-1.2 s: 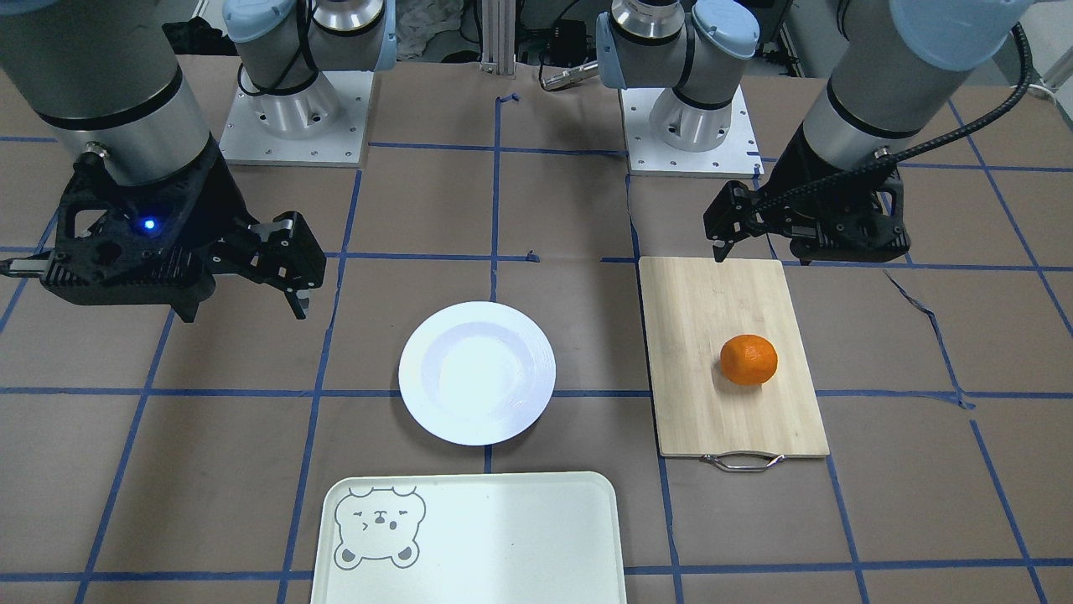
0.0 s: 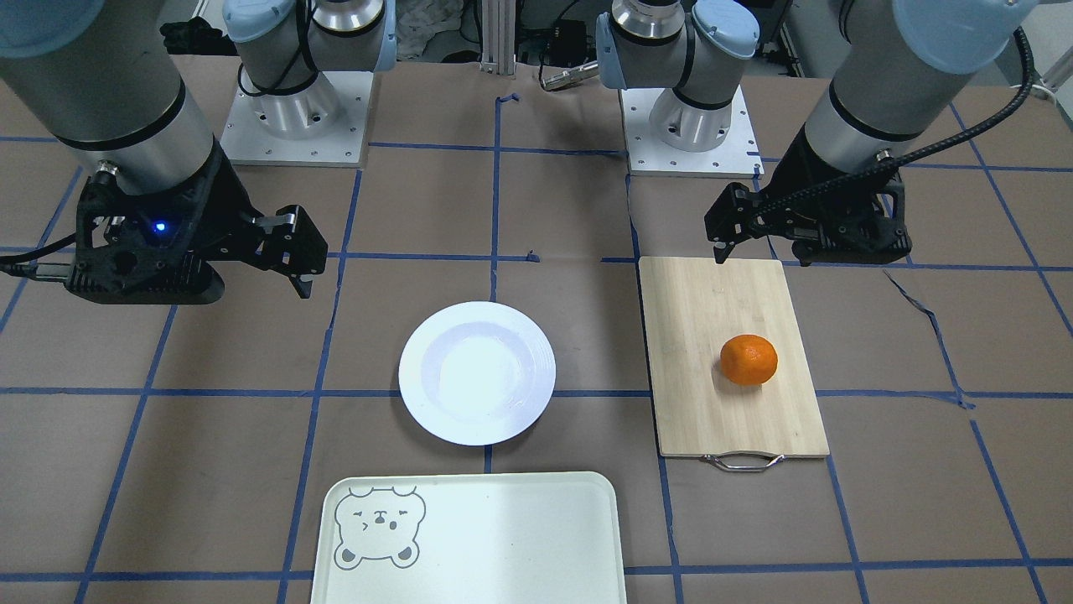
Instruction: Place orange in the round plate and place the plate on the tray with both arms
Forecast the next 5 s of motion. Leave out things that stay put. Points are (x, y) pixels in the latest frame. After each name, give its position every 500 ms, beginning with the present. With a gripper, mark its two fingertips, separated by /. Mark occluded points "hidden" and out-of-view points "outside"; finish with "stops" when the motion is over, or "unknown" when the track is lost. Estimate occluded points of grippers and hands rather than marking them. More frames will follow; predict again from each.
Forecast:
robot's left gripper: (796, 259)/(720, 257) (797, 259)/(720, 257) (797, 259)/(720, 257) (798, 259)/(721, 257) (799, 260)/(722, 258) (833, 281)/(755, 284) (833, 307)/(761, 314) (809, 333)/(751, 341) (792, 351)/(738, 359) (781, 360)/(729, 368) (772, 360)/(730, 369)

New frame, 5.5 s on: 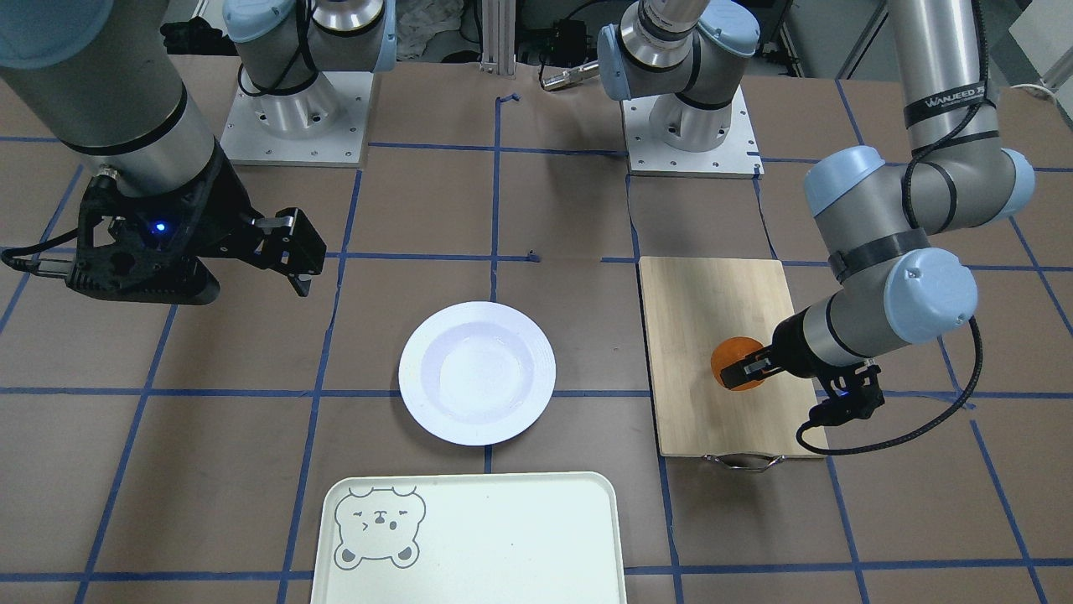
orange: (738, 364) (626, 356) (521, 349) (508, 358) (495, 366) (483, 374) stops
robot's left gripper: (759, 363)/(723, 378) (647, 369)/(612, 393) (545, 345)/(508, 366) (518, 351)/(478, 373) (555, 366)/(500, 392) (723, 398)/(661, 421) (831, 353)/(772, 381) (832, 323)/(768, 347) (804, 301)/(737, 314) (792, 281)/(720, 280) (792, 259)/(719, 256)
robot's right gripper: (303, 287)/(210, 283) (302, 287)/(209, 283) (303, 287)/(211, 283) (305, 285)/(214, 281) (313, 305)/(223, 302) (383, 349)/(312, 353) (421, 364)/(364, 365) (441, 368)/(390, 368) (449, 368)/(400, 368) (456, 370)/(422, 369) (446, 372)/(434, 372)

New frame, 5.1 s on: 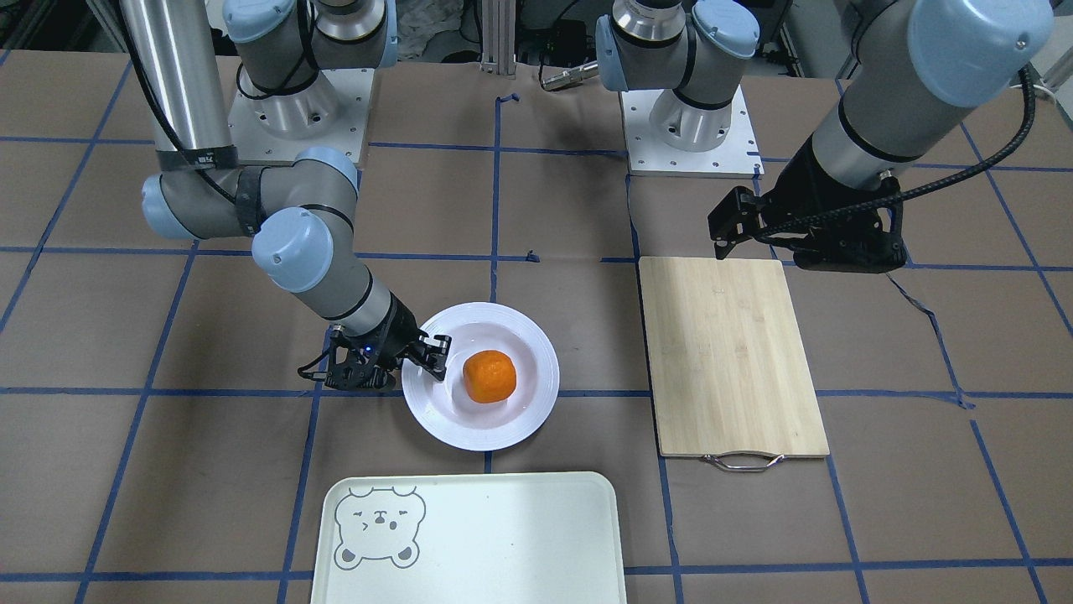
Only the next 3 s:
orange: (488, 376) (496, 431) (503, 488) (497, 573) (487, 602) (476, 602) (465, 602)
white round plate: (481, 376) (479, 419) (478, 465) (473, 546) (465, 579) (457, 582) (449, 586)
robot's right gripper: (444, 375)/(434, 375) (437, 388)/(433, 388) (427, 461)/(422, 461) (422, 564)/(418, 563) (402, 589)/(395, 588) (351, 573)/(302, 561) (341, 403)/(254, 397)

